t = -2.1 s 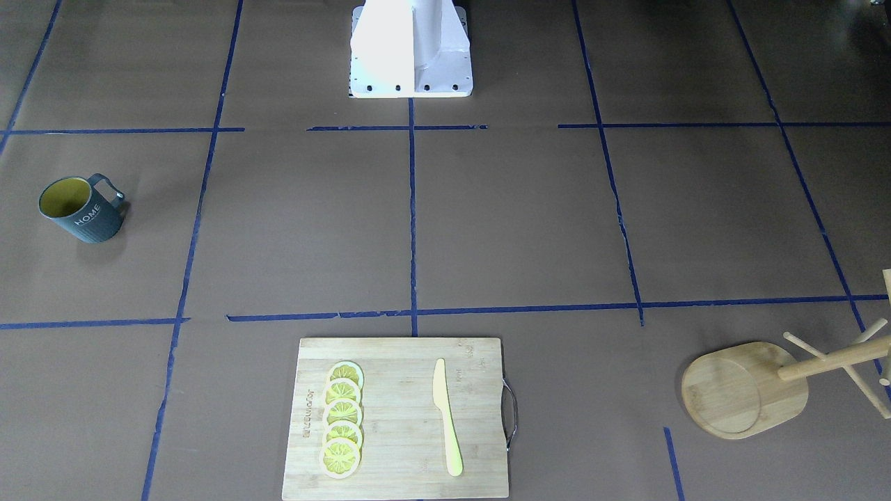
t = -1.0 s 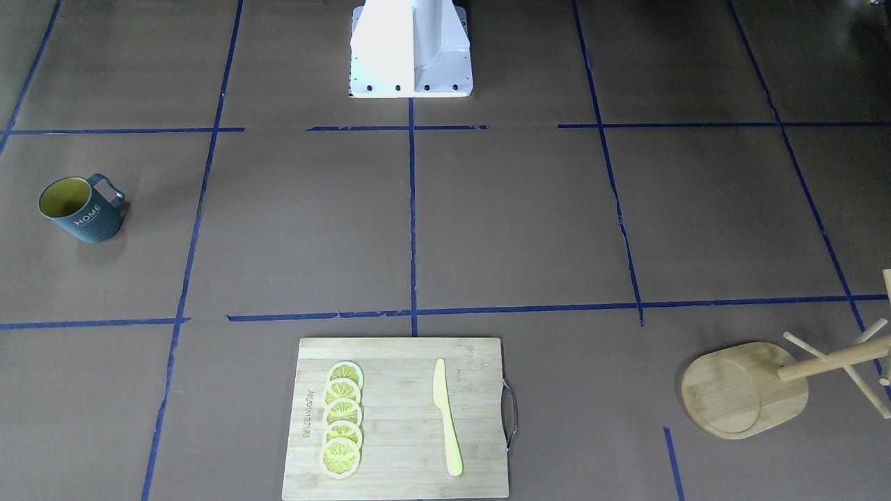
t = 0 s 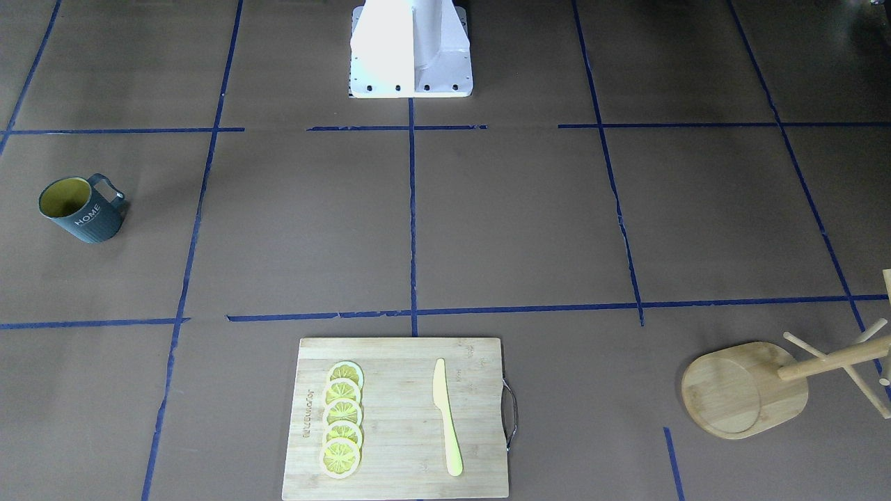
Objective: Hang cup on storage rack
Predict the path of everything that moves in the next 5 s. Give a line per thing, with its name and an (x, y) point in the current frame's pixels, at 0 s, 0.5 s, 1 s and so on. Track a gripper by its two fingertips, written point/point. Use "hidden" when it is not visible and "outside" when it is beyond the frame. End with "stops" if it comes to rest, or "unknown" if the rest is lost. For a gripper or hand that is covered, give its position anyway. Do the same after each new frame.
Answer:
blue mug with yellow interior: (84, 209) (84, 209) (84, 209) (83, 207) (81, 203) (88, 198) (141, 187) (237, 194) (334, 200) (413, 207) (416, 212)
robot's right gripper: outside (42, 187)/outside (60, 193)/(11, 190) (72, 200)/(25, 197) (68, 201)/(44, 199) (52, 189)/(50, 189) (114, 174)/(111, 174) (283, 160)/(281, 159) (383, 182)/(381, 181) (394, 186)/(392, 185) (397, 187)/(395, 185)

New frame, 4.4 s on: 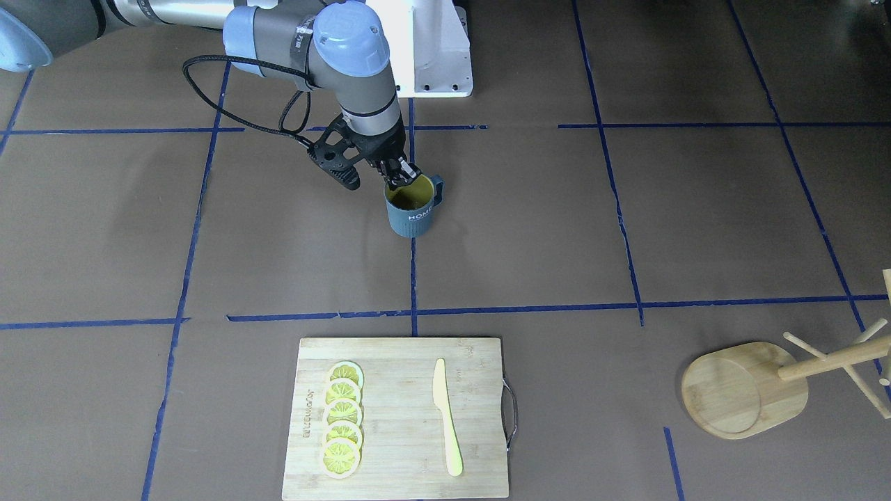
robot's left gripper: outside outside outside outside outside (886, 151)/(827, 133) (739, 147)/(689, 114) (623, 163)/(584, 122) (555, 198)/(523, 156) (506, 216)/(478, 176) (476, 205)/(454, 167)
robot's right gripper: (394, 185)/(392, 184) (396, 187)/(394, 186) (405, 186)/(401, 184) (418, 186)/(392, 168) (418, 185)/(381, 160) (372, 195)/(332, 171) (285, 207)/(235, 192) (182, 217)/(123, 209) (131, 223)/(70, 216) (121, 224)/(60, 217) (119, 224)/(57, 218)

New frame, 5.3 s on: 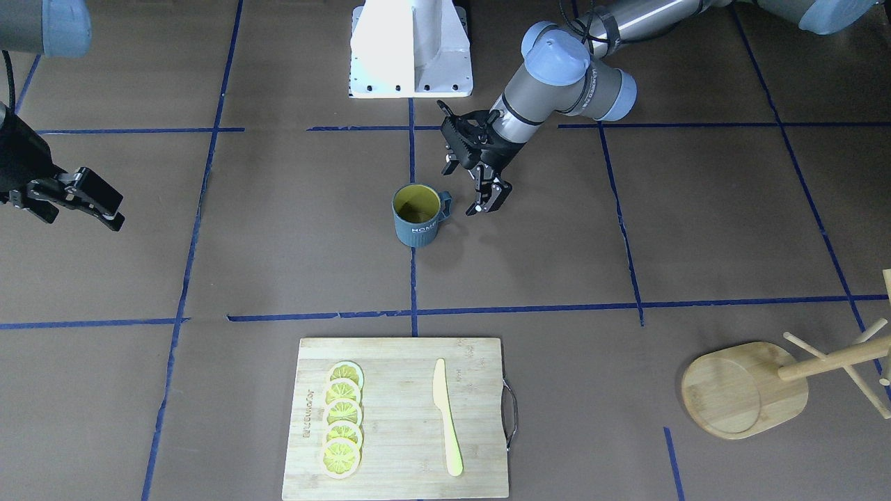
blue mug with yellow interior: (419, 216) (419, 216) (419, 216) (419, 216) (419, 216) (419, 216) (419, 216) (423, 219) (443, 236) (464, 252) (539, 295)
robot's left gripper: (467, 212)/(445, 175) (455, 217)/(434, 180) (447, 217)/(428, 182) (444, 214)/(432, 192) (445, 214)/(435, 196) (448, 213)/(437, 196) (448, 211)/(438, 194) (447, 206)/(441, 196) (444, 199)/(438, 190) (472, 218)/(464, 209) (548, 267)/(536, 260)

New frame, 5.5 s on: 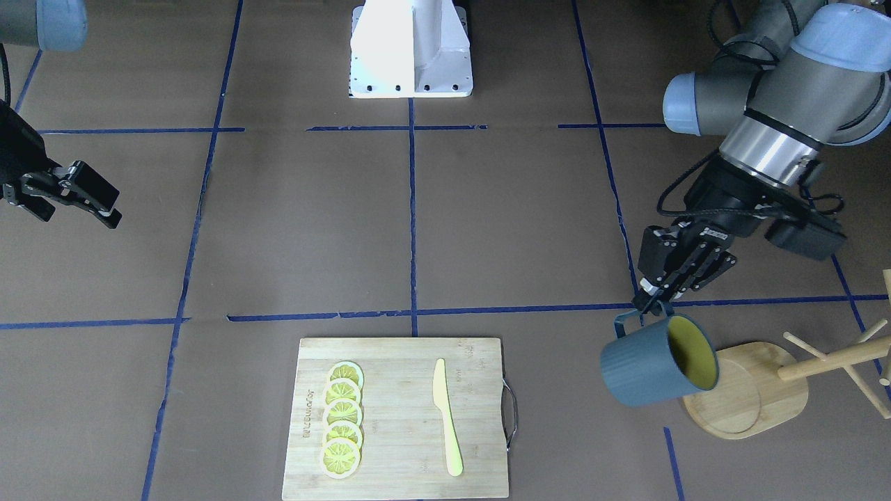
blue mug with yellow interior: (659, 359) (704, 380) (764, 396) (835, 409) (853, 419) (859, 422) (859, 416) (863, 410) (865, 403) (861, 393) (858, 381)
robot's left gripper: (644, 311)/(633, 308) (679, 329)/(676, 332) (725, 338)/(732, 342) (803, 356)/(818, 360) (833, 377)/(852, 381) (838, 380)/(857, 385) (843, 369)/(863, 373) (853, 360)/(873, 364) (853, 360)/(873, 364) (852, 352)/(872, 356) (855, 338)/(876, 342)

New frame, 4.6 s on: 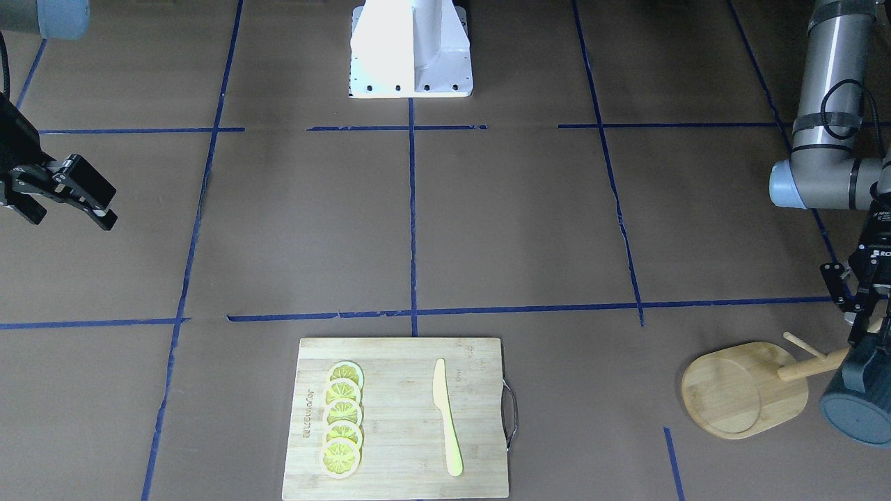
robot's left gripper: (852, 350)/(873, 354) (855, 336)/(876, 341) (855, 334)/(876, 339) (856, 335)/(876, 340) (851, 332)/(885, 339) (833, 315)/outside (853, 280)/outside outside outside outside outside
robot's right gripper: (110, 224)/(44, 219) (108, 225)/(42, 220) (108, 226)/(41, 220) (111, 225)/(43, 221) (111, 226)/(43, 221) (112, 226)/(44, 221) (108, 227)/(41, 221) (93, 229)/(26, 222) (66, 231)/outside (32, 239)/outside outside

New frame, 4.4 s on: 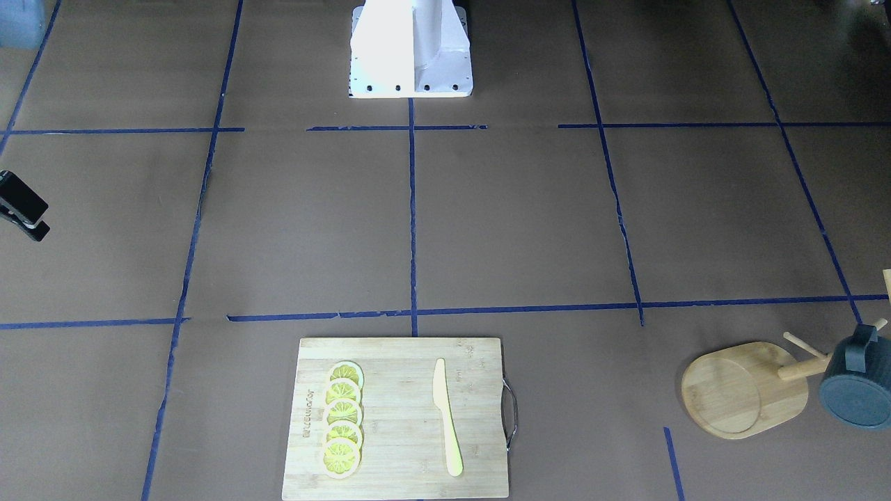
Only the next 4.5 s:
robot's right gripper: (40, 235)/outside (1, 241)/outside outside outside outside outside outside outside outside outside

